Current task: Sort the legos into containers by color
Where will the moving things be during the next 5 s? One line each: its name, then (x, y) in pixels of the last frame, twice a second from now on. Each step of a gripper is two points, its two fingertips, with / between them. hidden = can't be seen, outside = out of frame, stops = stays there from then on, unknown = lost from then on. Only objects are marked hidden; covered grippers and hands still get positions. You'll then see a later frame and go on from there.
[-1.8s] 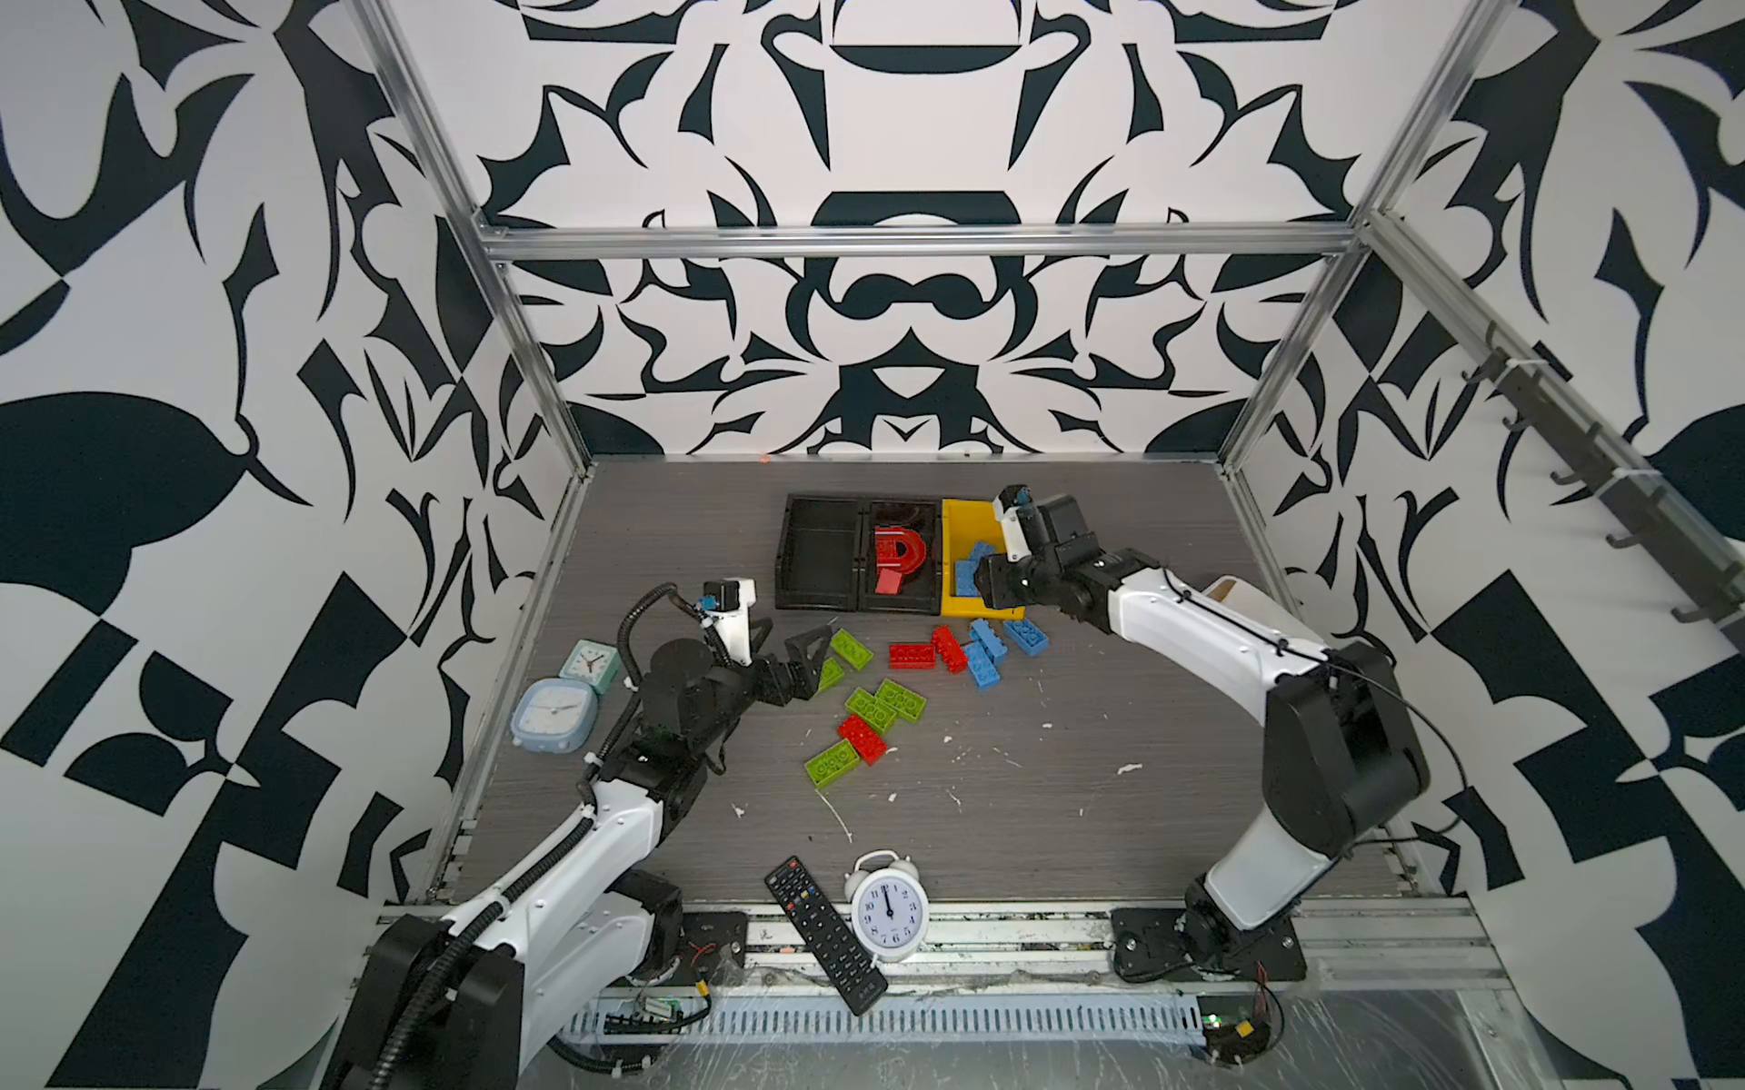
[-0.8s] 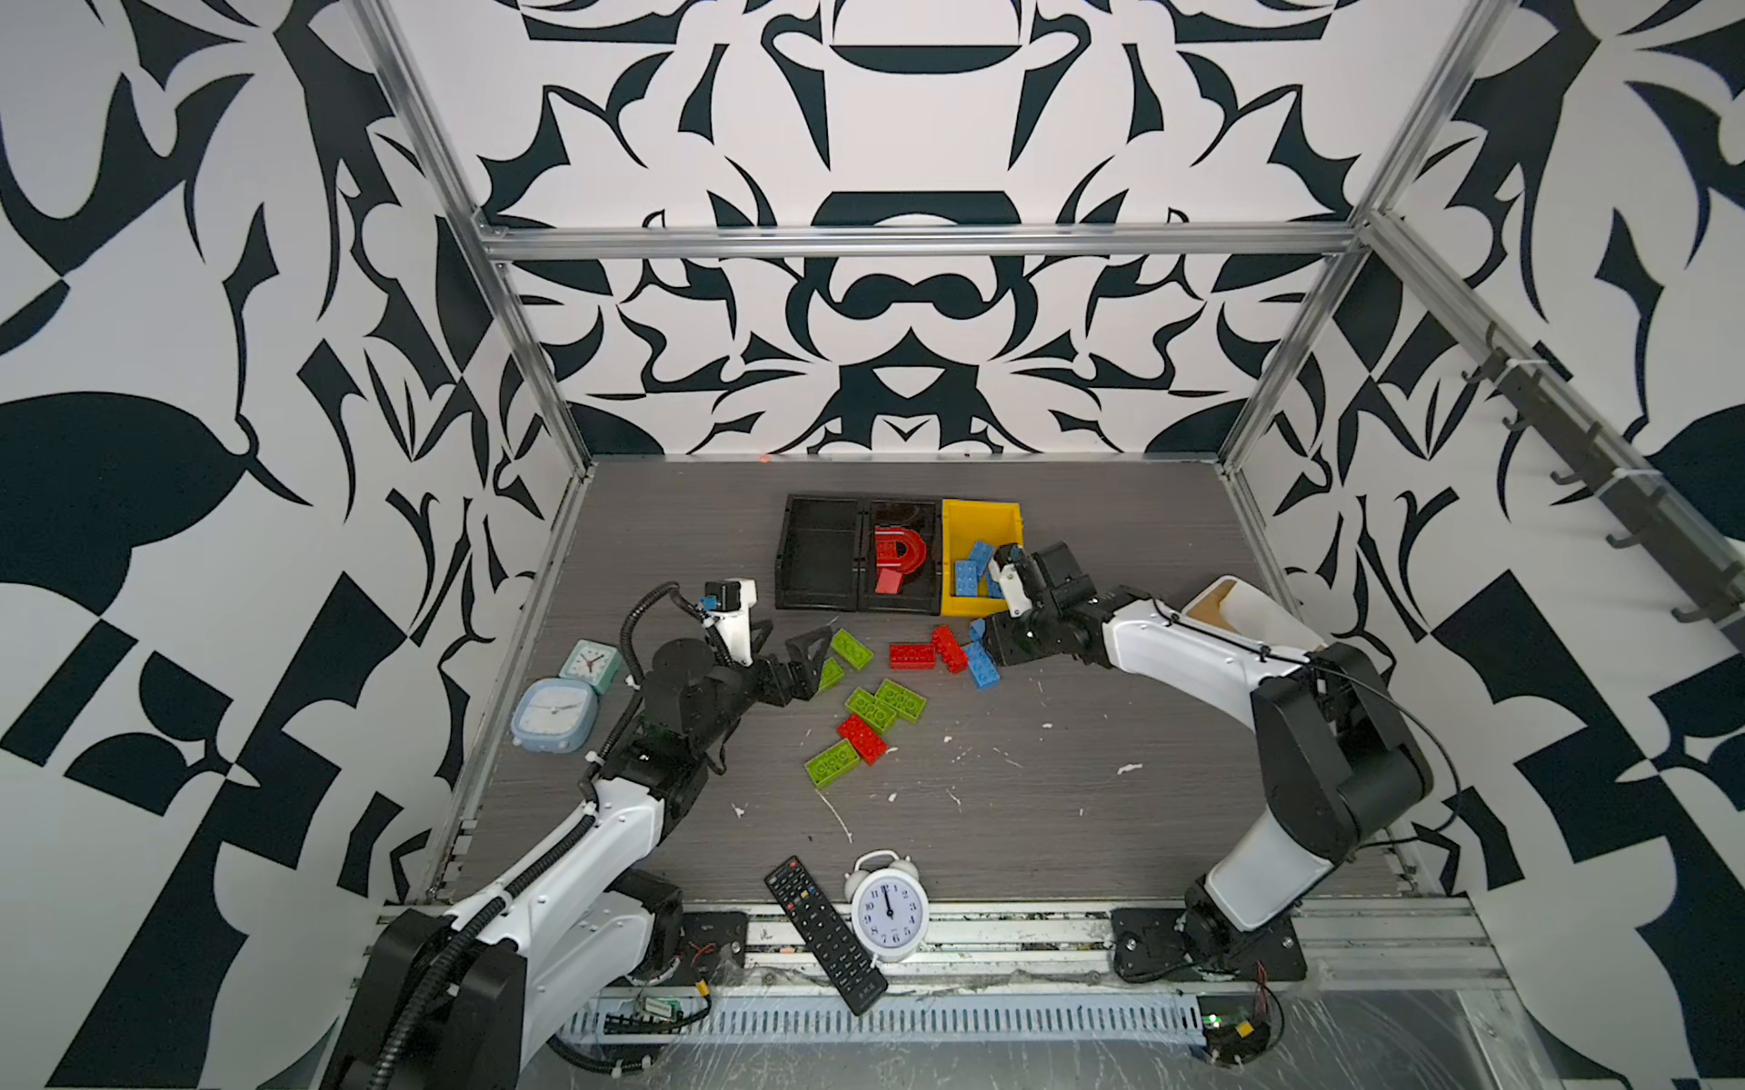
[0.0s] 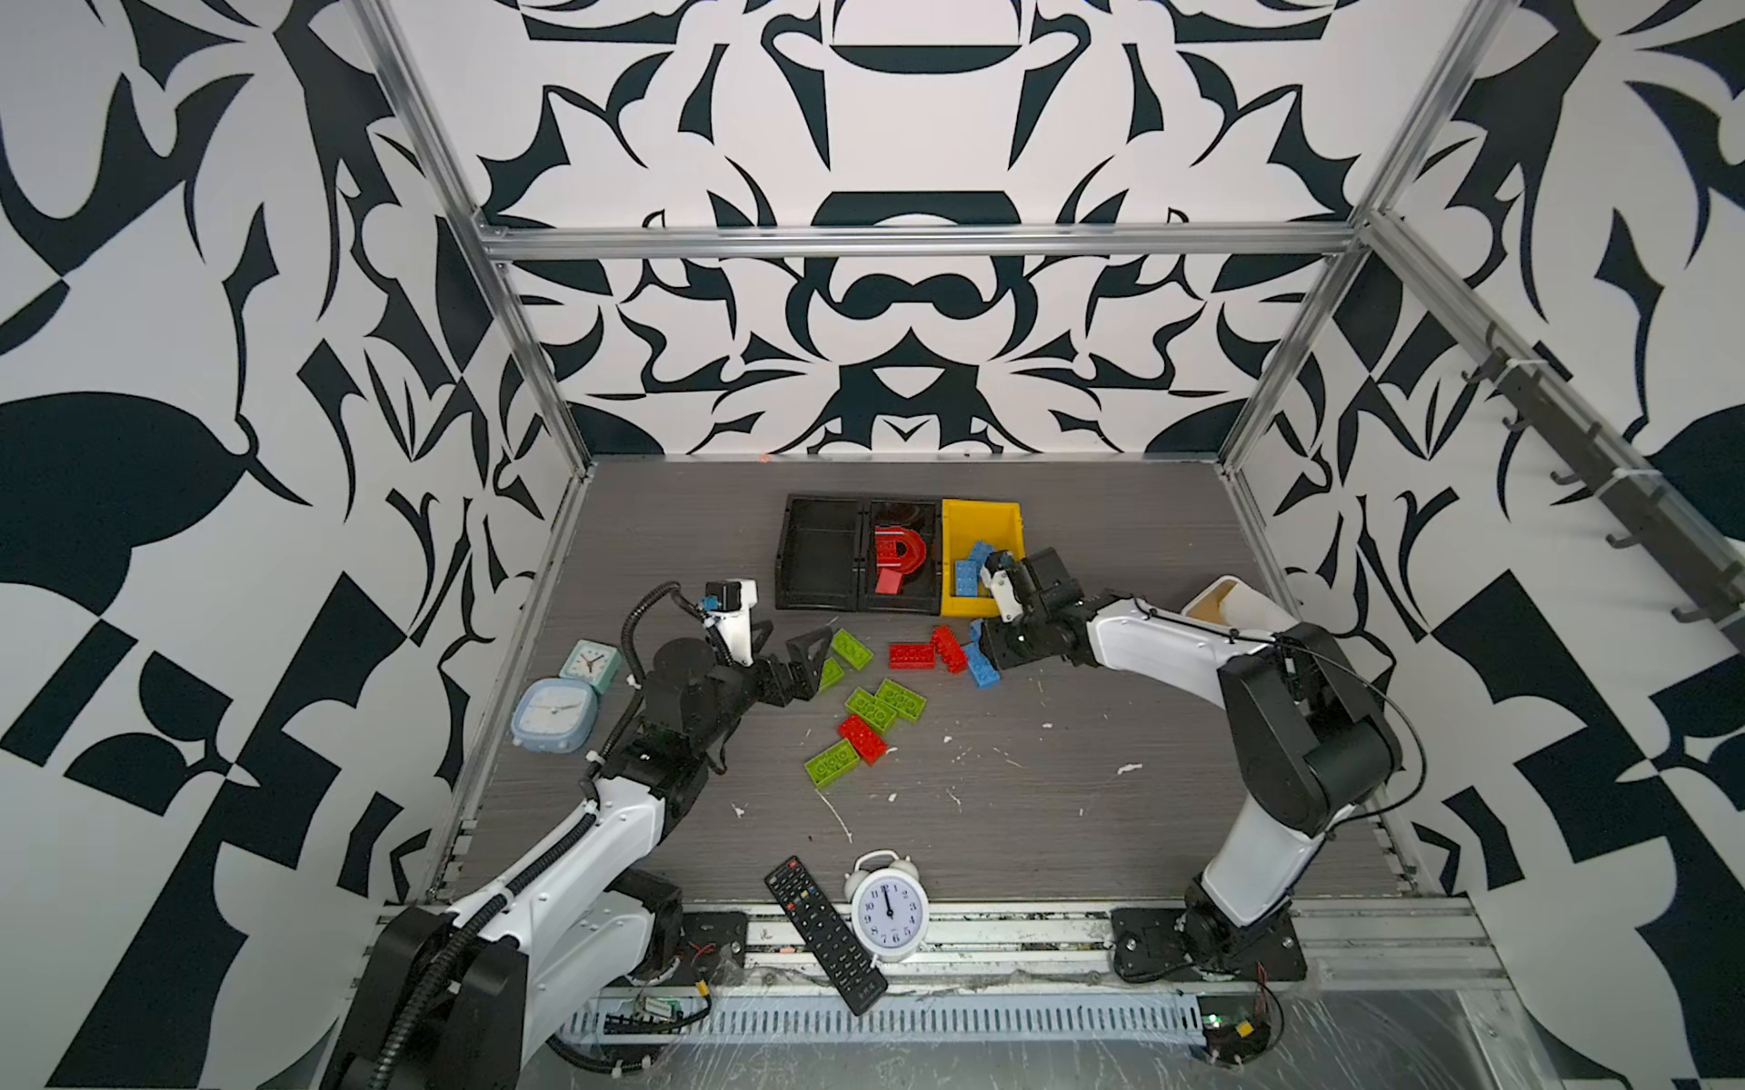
blue lego brick: (987, 638) (990, 639) (997, 640) (1012, 628) (1005, 568) (1009, 522) (998, 528) (995, 539) (993, 551) stops
robot's right gripper: (980, 647)/(1004, 641) (983, 645)/(999, 641) (997, 661)/(1012, 657) (1016, 657)/(1032, 654) (1010, 570)/(1026, 568) (1005, 524)/(1020, 522) (993, 533)/(1016, 529) (999, 542)/(1033, 537) (1027, 622)/(1067, 615) (1023, 638)/(1064, 627) (1017, 645)/(1056, 632)

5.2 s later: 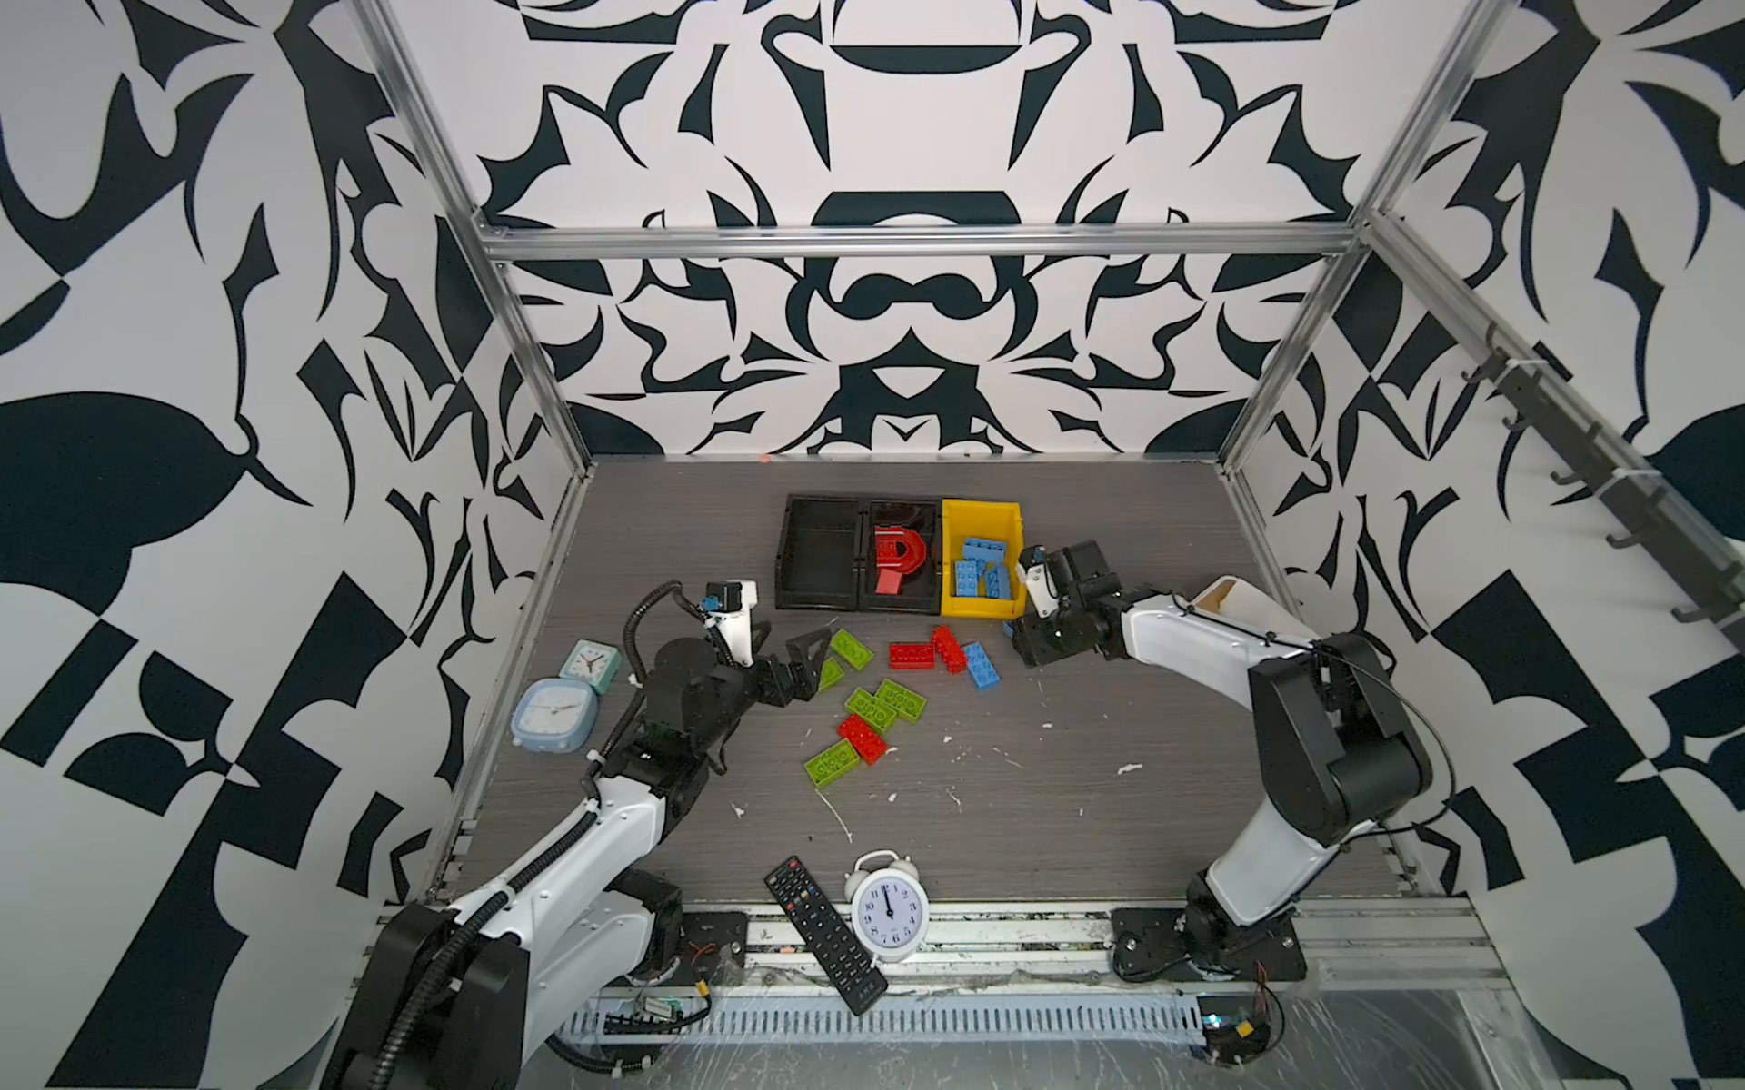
blue lego brick: (1025, 635) (1025, 635) (1025, 635) hidden hidden (1041, 663) (1034, 656) (1015, 565) (994, 537) (987, 552) (984, 566)
robot's right gripper: (1014, 645)/(1051, 632) (1017, 645)/(1050, 634) (1018, 643)/(1044, 633) (1028, 646)/(1047, 638) (1030, 666)/(1050, 658) (1030, 673)/(1049, 665) (1026, 672)/(1046, 666) (1005, 570)/(1026, 566) (984, 550)/(1004, 547) (973, 549)/(1008, 545) (973, 616)/(1010, 605)

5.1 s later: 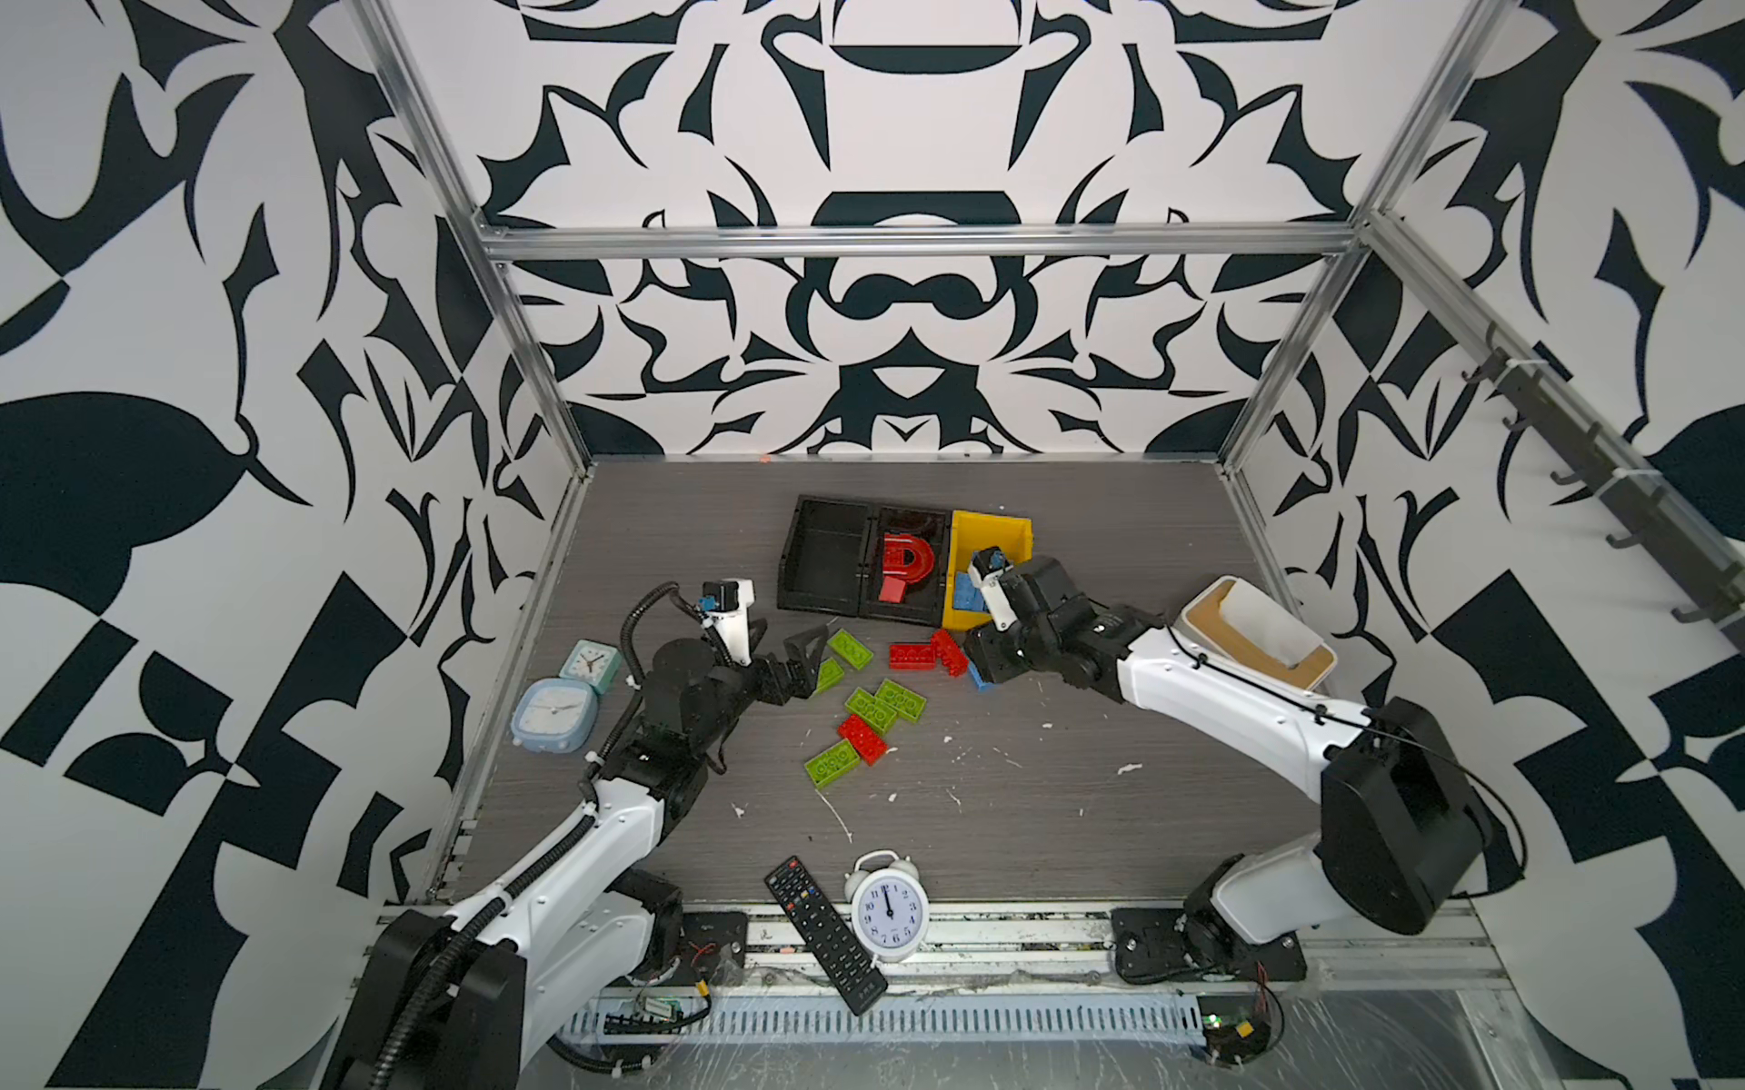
blue lego brick: (979, 665) (979, 665) (979, 665) (979, 665) (979, 665) (983, 665) (1011, 670) (1003, 596) (1002, 548) (1003, 543) (995, 556)
robot's right gripper: (968, 646)/(1005, 631) (979, 680)/(1015, 664) (975, 693)/(1008, 678) (974, 690)/(1002, 678) (977, 685)/(997, 677) (984, 688)/(1004, 680) (1012, 701)/(1033, 694) (997, 619)/(1019, 614) (1006, 562)/(1026, 558) stops

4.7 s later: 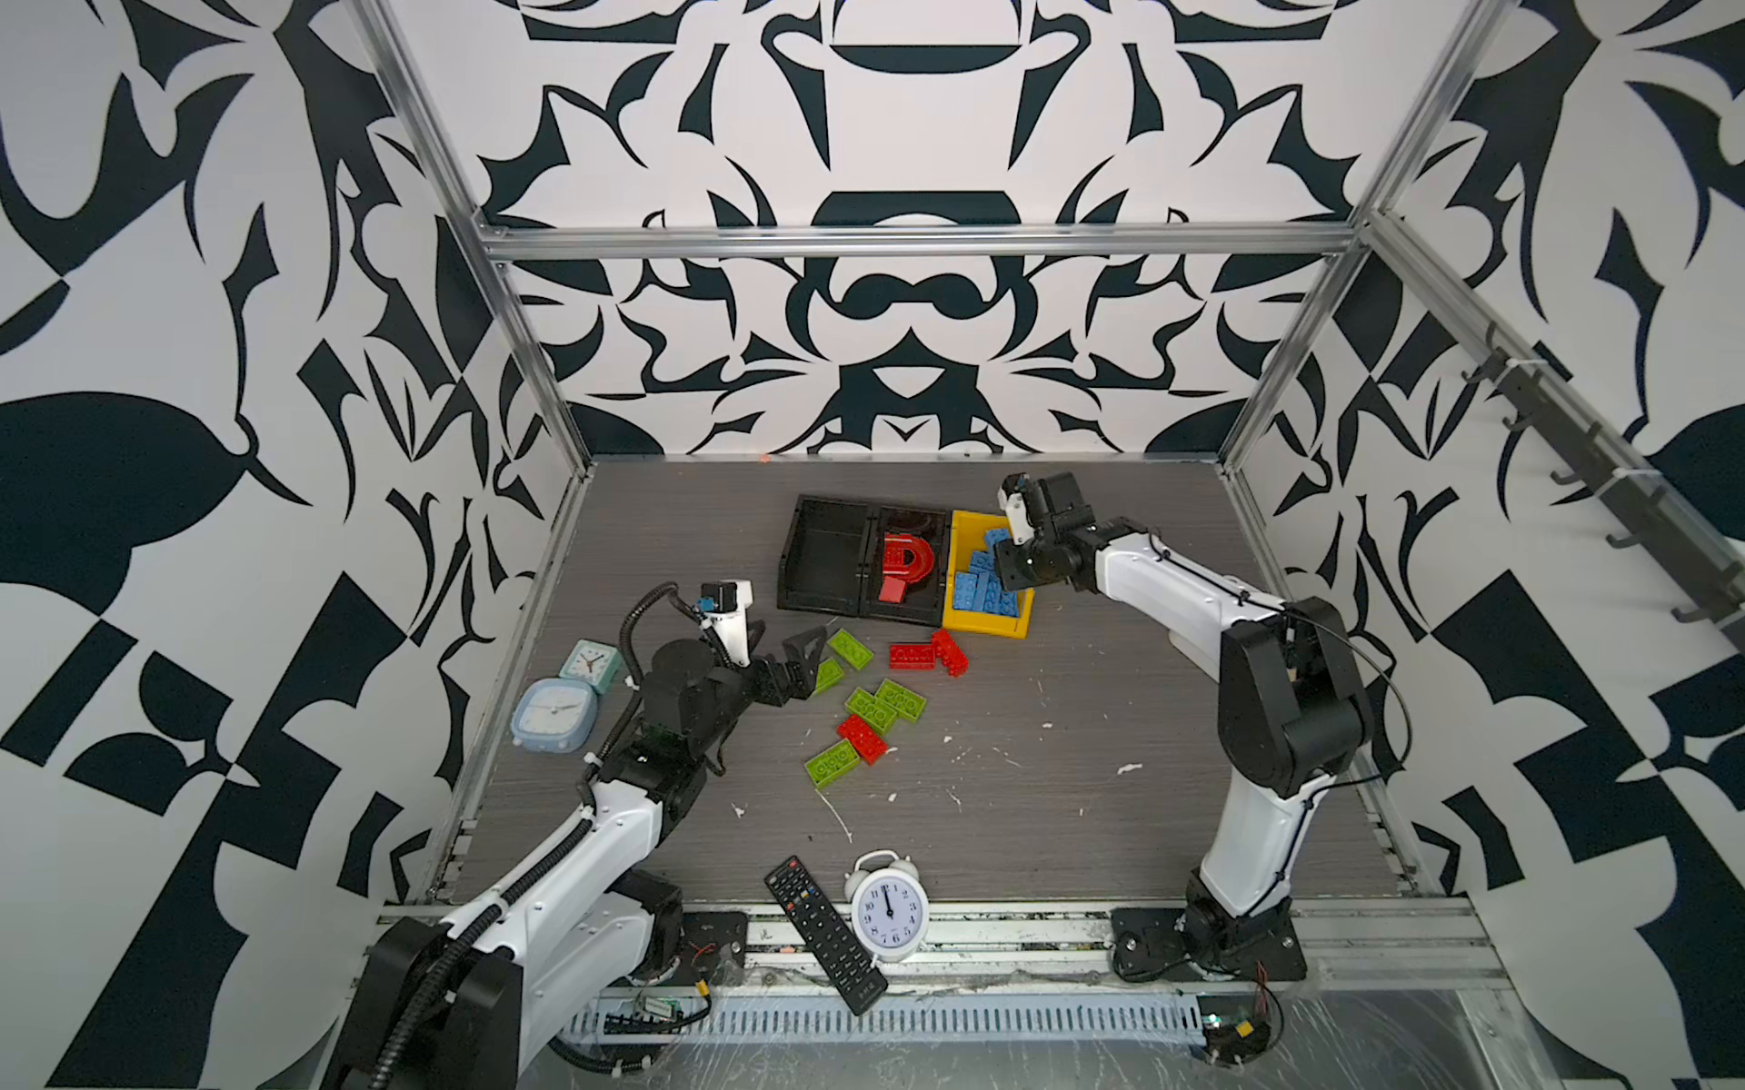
robot's right gripper: (997, 567)/(1018, 563) (999, 552)/(1037, 546) (961, 644)/(999, 631) (954, 657)/(992, 643) (946, 668)/(980, 653) (942, 673)/(971, 660) (944, 670)/(965, 660) (946, 669)/(963, 661) (947, 669)/(962, 662) (963, 693)/(978, 686) (947, 653)/(963, 646)

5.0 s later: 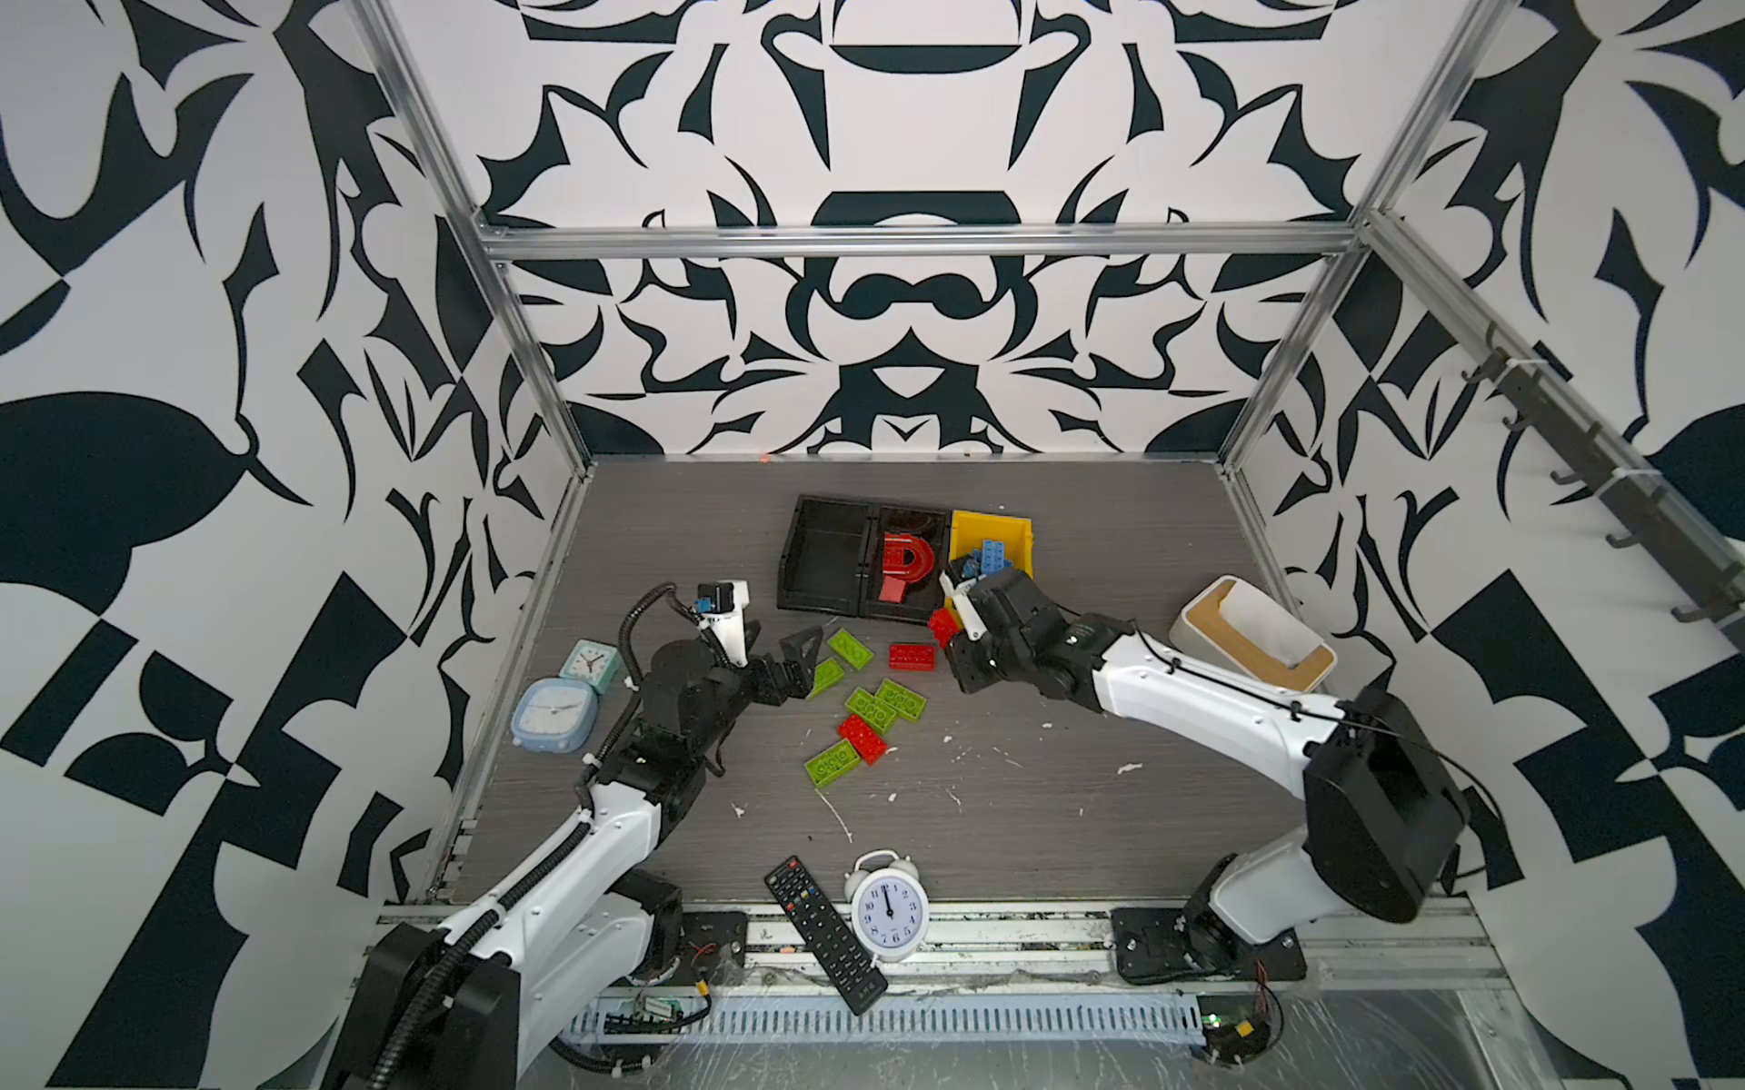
red lego brick: (949, 632) (908, 577) (893, 546) stops
robot's right gripper: (947, 653)/(962, 646) (887, 583)/(903, 578) (894, 562)/(910, 558) (889, 562)/(924, 555) (899, 609)/(935, 590) (916, 665)/(957, 645) (895, 664)/(944, 652) (888, 662)/(937, 649) stops

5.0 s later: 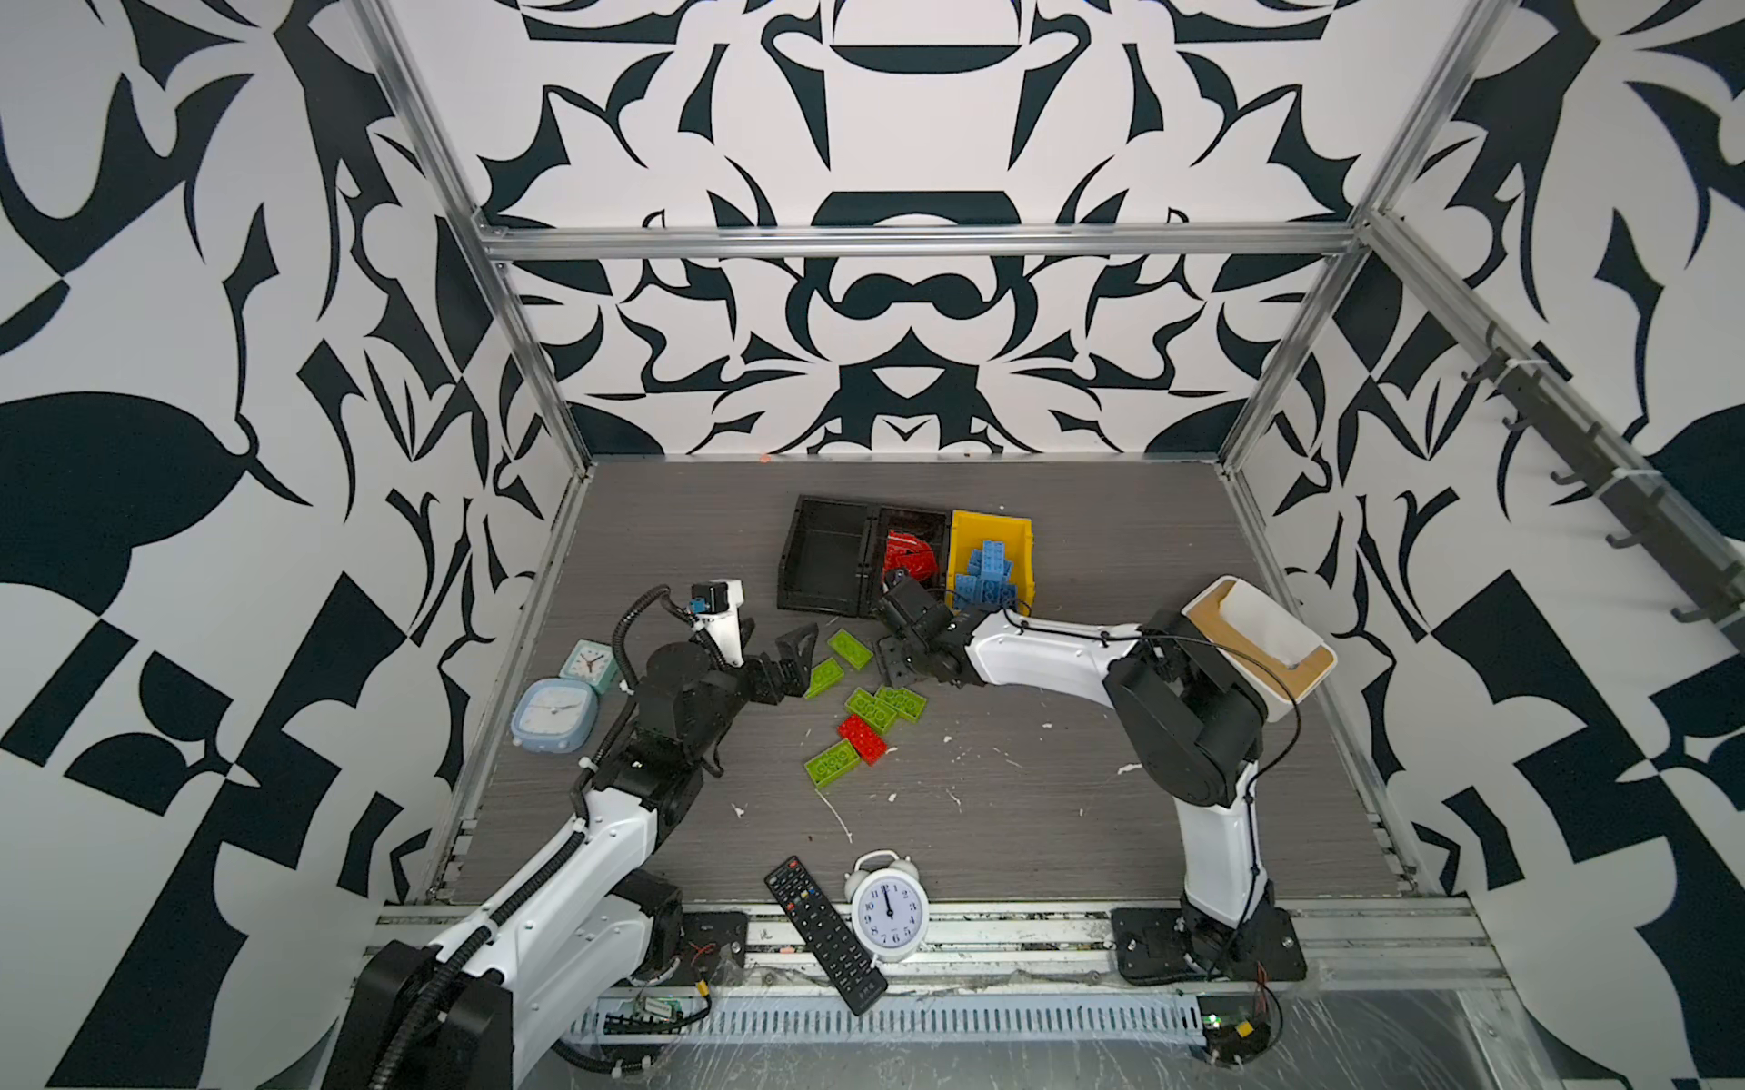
robot's right gripper: (886, 660)/(928, 646) (882, 637)/(926, 622) (867, 569)/(911, 555) (879, 553)/(922, 544) (877, 542)/(921, 535) (868, 548)/(924, 536) (857, 662)/(898, 638) (877, 751)/(908, 725) (873, 765)/(903, 740) (873, 772)/(901, 749) (862, 768)/(886, 747)

